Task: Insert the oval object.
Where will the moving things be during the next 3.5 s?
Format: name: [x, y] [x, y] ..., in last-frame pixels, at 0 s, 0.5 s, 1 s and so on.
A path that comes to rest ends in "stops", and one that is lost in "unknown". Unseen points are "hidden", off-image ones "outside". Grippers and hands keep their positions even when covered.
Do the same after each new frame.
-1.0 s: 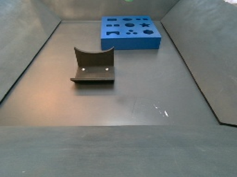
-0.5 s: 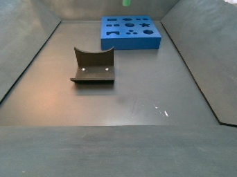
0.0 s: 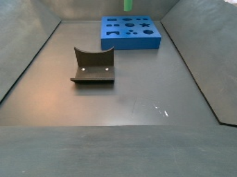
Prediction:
green oval peg: [128, 5] [129, 6] [130, 7] [131, 8] [130, 8] [129, 9] [128, 10] [127, 10]

